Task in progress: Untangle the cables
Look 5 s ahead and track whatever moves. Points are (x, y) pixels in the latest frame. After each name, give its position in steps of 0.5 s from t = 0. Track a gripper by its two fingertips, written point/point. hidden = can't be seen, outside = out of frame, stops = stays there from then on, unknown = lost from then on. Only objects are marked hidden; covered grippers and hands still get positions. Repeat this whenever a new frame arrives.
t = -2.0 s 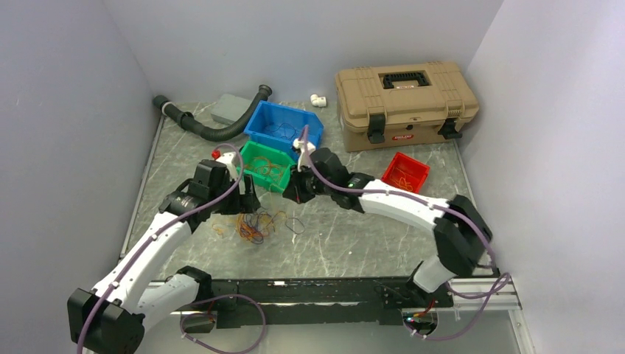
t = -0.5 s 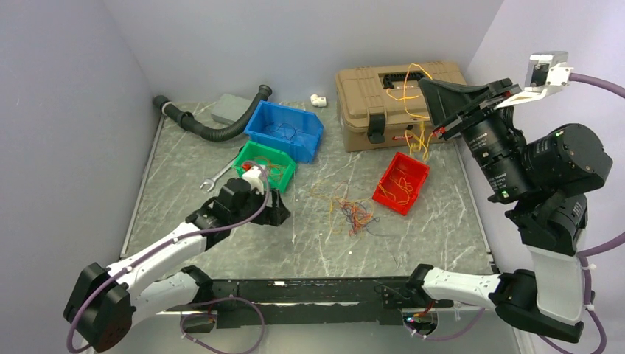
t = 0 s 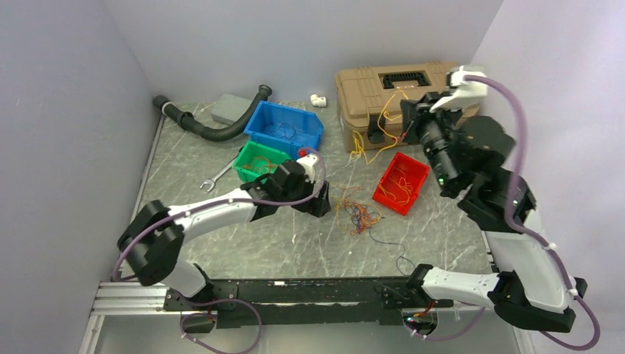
yellow cable: (379, 130) (398, 166) (399, 182) (396, 189) (396, 190) (396, 190) (396, 190) (396, 189) (396, 189) hidden (400, 185)
yellow cable: (353, 210) (357, 213) (340, 218) (318, 218) (313, 217) (313, 217) (313, 217) (313, 217) (313, 217) (311, 217) (300, 202)
orange cable: (359, 213) (362, 215) (346, 223) (325, 223) (320, 223) (320, 223) (320, 223) (320, 223) (320, 223) (319, 224) (323, 219)
dark purple cable: (378, 235) (379, 235) (370, 240) (351, 238) (347, 237) (347, 237) (347, 237) (347, 237) (347, 237) (346, 236) (344, 229)
robot's left gripper: (308, 199)/(330, 209) (330, 212)/(348, 217) (319, 222)/(319, 222) (301, 211)/(301, 211) (296, 210)/(296, 210) (295, 210)/(295, 210) (295, 211)/(295, 211) (295, 211)/(295, 211) (295, 211)/(295, 211) (294, 207)/(294, 207) (287, 197)/(287, 197)
robot's right gripper: (404, 100)/(405, 100) (422, 123)/(422, 123) (416, 150)/(416, 150) (404, 178)/(404, 178) (397, 162)/(417, 170) (386, 174)/(402, 181) (395, 181)/(395, 181) (401, 181)/(404, 182) (373, 161)/(393, 165) (313, 213)/(326, 204) (320, 197)/(321, 197)

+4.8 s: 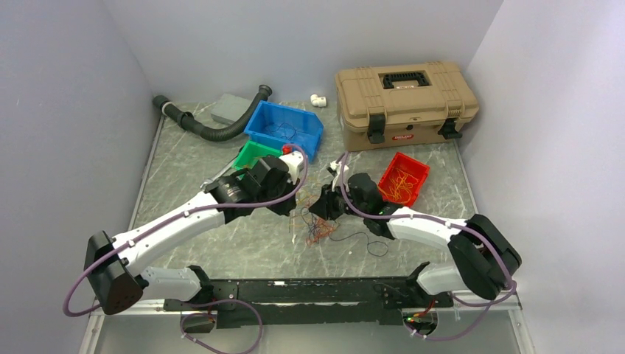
yellow cable: (309, 217) (290, 184) (273, 180) (262, 178) (261, 175) (247, 170) (229, 171) (248, 180) (288, 196) (294, 216) (291, 220)
orange cable: (318, 226) (328, 209) (328, 209) (320, 209) (300, 213) (305, 210) (330, 208) (353, 210) (349, 214) (349, 220) (349, 224)
dark purple cable: (345, 235) (343, 221) (337, 219) (324, 217) (305, 214) (307, 214) (334, 209) (357, 209) (350, 215) (349, 222) (350, 228)
robot's left gripper: (295, 205)/(295, 205) (249, 180)/(249, 180) (217, 172)/(217, 172) (224, 161)/(224, 161) (235, 155)/(235, 155) (210, 142)/(210, 142) (135, 151)/(135, 151) (175, 147)/(176, 146) (258, 176)/(267, 178) (287, 187)/(306, 194) (299, 184)/(318, 188)
robot's right gripper: (309, 209)/(312, 206) (340, 196)/(342, 196) (372, 210)/(373, 210) (350, 199)/(370, 198) (303, 197)/(319, 188) (304, 215)/(305, 214) (361, 200)/(361, 200) (367, 205)/(367, 205) (356, 198)/(356, 198) (354, 214)/(370, 215) (344, 220)/(358, 219)

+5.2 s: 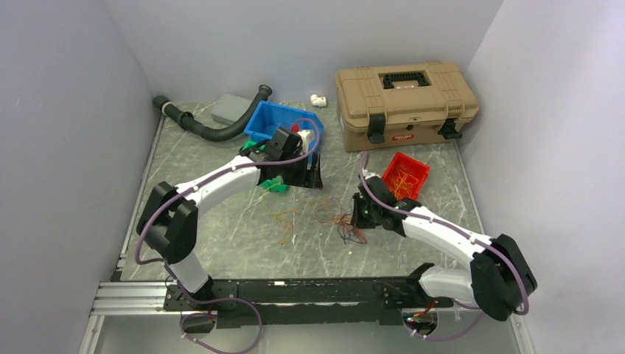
yellow cable: (290, 221) (287, 221) (287, 221) (287, 221) (277, 216) (271, 218) (276, 225) (278, 229) (274, 226) (290, 186) (366, 177)
orange cable: (349, 225) (349, 225) (349, 225) (350, 224) (362, 216) (366, 213) (360, 211) (359, 211) (344, 223) (326, 241) (324, 243)
dark purple cable: (350, 229) (351, 231) (351, 231) (353, 229) (364, 222) (367, 218) (361, 219) (360, 218) (346, 226) (322, 246) (323, 242)
robot's left gripper: (303, 184)/(322, 187) (312, 202)/(330, 198) (321, 200)/(338, 194) (326, 207)/(326, 207) (273, 170)/(273, 170) (251, 181)/(251, 181) (260, 224)/(288, 225) (268, 233)/(295, 236) (278, 227)/(278, 227) (291, 194)/(291, 194) (358, 188)/(358, 188)
robot's right gripper: (352, 222)/(354, 222) (357, 226)/(357, 226) (357, 225)/(357, 225) (359, 223)/(359, 223) (374, 221)/(375, 221) (375, 218)/(375, 218) (366, 217)/(367, 217) (366, 216)/(366, 216) (351, 222)/(351, 222) (326, 213)/(345, 211) (402, 189)/(423, 203)

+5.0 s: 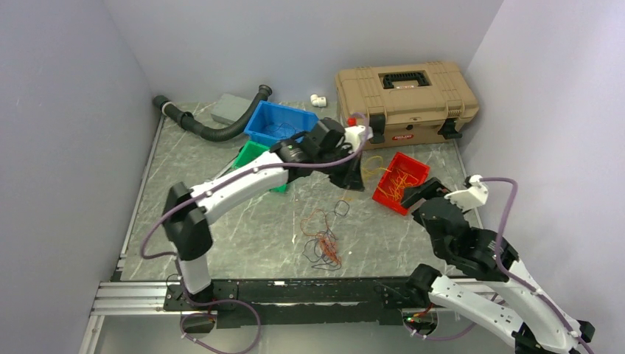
red bin: (401, 182) (401, 182) (399, 182) (386, 185) (376, 186) stops
yellow cable: (400, 185) (400, 185) (397, 185) (384, 188) (372, 191) (368, 192) (368, 191) (369, 188) (370, 186) hidden hidden
yellow cable: (373, 176) (399, 182) (397, 181) (385, 186) (373, 190) (368, 192) (368, 191) (369, 188) (370, 186) hidden hidden
robot's left gripper: (364, 189)/(364, 189) (406, 189)/(406, 189) (396, 183)/(396, 183) (391, 189)/(393, 189) (365, 189)/(368, 190) (372, 178)/(386, 185) (357, 166)/(376, 177) (296, 203)/(318, 213) (294, 213)/(310, 219) (299, 213)/(311, 218) (303, 217)/(303, 217)
robot's right gripper: (407, 188)/(428, 203) (424, 187)/(446, 203) (426, 187)/(450, 202) (415, 187)/(439, 200) (412, 189)/(436, 202) (408, 189)/(432, 202) (377, 200)/(402, 208) (331, 222)/(351, 220) (327, 214)/(346, 217) (329, 210)/(345, 222) (335, 212)/(336, 214)

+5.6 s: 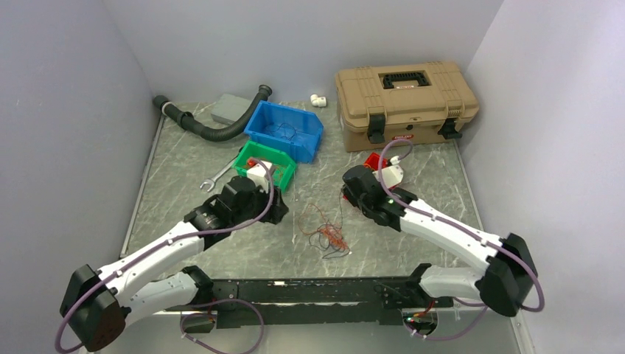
orange cable: (327, 231) (330, 226) (327, 218) (271, 190) (221, 201) (222, 210) (223, 214) (220, 213) (206, 209) (203, 206) (209, 205)
dark purple cable: (329, 239) (333, 233) (335, 226) (315, 202) (285, 217) (262, 230) (263, 234) (262, 233) (287, 218) (291, 216) (279, 225)
robot's left gripper: (271, 203)/(287, 209) (293, 203)/(313, 212) (284, 197)/(284, 197) (191, 173)/(191, 173) (165, 179)/(165, 179) (187, 174)/(187, 174) (188, 176)/(188, 176) (184, 178)/(184, 178) (134, 190)/(134, 190) (130, 184)/(130, 184) (165, 173)/(165, 173)
robot's right gripper: (347, 185)/(347, 185) (351, 182)/(351, 183) (383, 182)/(384, 182) (409, 186)/(410, 187) (360, 181)/(360, 181) (292, 217)/(310, 212) (265, 224)/(284, 214) (267, 226)/(268, 225) (348, 189)/(349, 189) (359, 190)/(359, 190) (305, 216)/(320, 209)

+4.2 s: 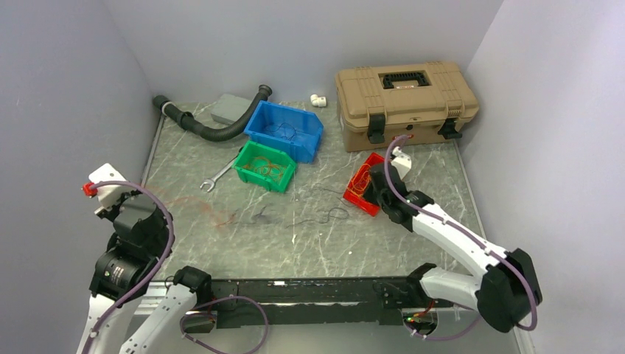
orange cable: (198, 207) (206, 204) (209, 205) (208, 205) (203, 204) (199, 203) (223, 204) (272, 206) (286, 205) (287, 204) (281, 205)
dark purple cable: (300, 210) (285, 220) (278, 227) (277, 232) (286, 225) (305, 211) (326, 191) (329, 174) (325, 156) (323, 146) (343, 155)
robot's left gripper: (120, 192)/(120, 192) (154, 176)/(154, 176) (163, 173)/(163, 173) (159, 174)/(159, 174) (149, 174)/(149, 174) (112, 187)/(112, 187) (150, 170)/(153, 170) (229, 182)/(253, 190) (264, 187)/(283, 200) (296, 177)/(312, 194) (296, 177)/(296, 177)
robot's right gripper: (367, 189)/(367, 189) (337, 200)/(338, 200) (287, 215)/(306, 204) (283, 240)/(298, 221) (301, 235)/(303, 233) (361, 201)/(362, 201) (381, 183)/(381, 183) (351, 148)/(351, 148) (342, 125)/(342, 125) (337, 116)/(338, 116) (396, 111)/(397, 112)

